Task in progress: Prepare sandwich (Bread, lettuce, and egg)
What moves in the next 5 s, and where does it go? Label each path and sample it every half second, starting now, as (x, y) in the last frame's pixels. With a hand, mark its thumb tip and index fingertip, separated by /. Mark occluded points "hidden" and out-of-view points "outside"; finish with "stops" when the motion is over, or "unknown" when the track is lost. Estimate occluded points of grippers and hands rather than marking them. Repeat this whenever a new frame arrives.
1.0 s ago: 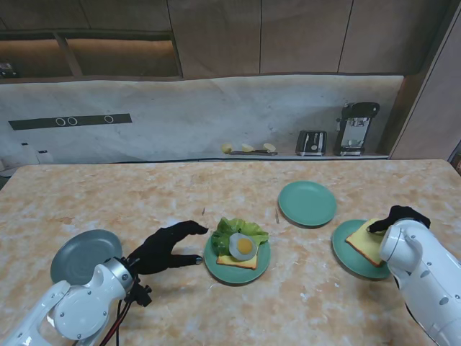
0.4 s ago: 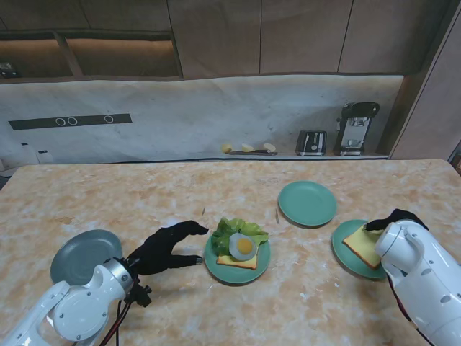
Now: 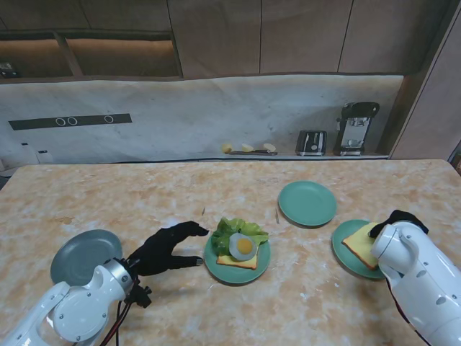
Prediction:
top bread slice: (370, 244) (372, 247) (365, 245) (358, 232) (333, 226) (303, 222) (272, 222) (249, 232) (244, 241) (244, 247) (242, 246)
left hand: (201, 261)/(208, 232) (201, 261)/(208, 232) (200, 261)/(207, 232) (199, 261)/(205, 231) (197, 261)/(203, 232) (195, 261)/(200, 232) (193, 261)/(197, 232) (190, 262)/(194, 233) stops
right hand: (370, 234)/(380, 231) (376, 234)/(383, 231) (371, 234)/(375, 228) (359, 222)/(359, 216) (334, 217)/(333, 210) (306, 214)/(305, 206) (277, 213)/(275, 204) (255, 220)/(251, 211) (250, 229)/(242, 219) (249, 233)/(241, 224) (247, 231)/(239, 223)

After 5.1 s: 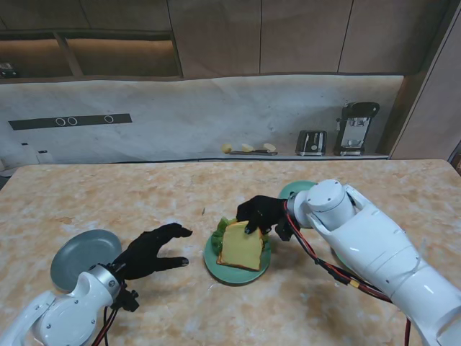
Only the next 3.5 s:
left hand: (187, 262)/(191, 233) (187, 262)/(191, 233) (187, 262)/(191, 233) (187, 261)/(192, 232) (189, 255)/(192, 226) (191, 250)/(192, 223) (193, 253)/(193, 226) (194, 259)/(194, 231)
right hand: (247, 231)/(239, 223) (246, 228)/(238, 220) (241, 221)/(232, 213) (243, 212)/(235, 194) (257, 212)/(252, 185) (277, 230)/(275, 199) (288, 247)/(289, 216) (294, 259)/(297, 228)

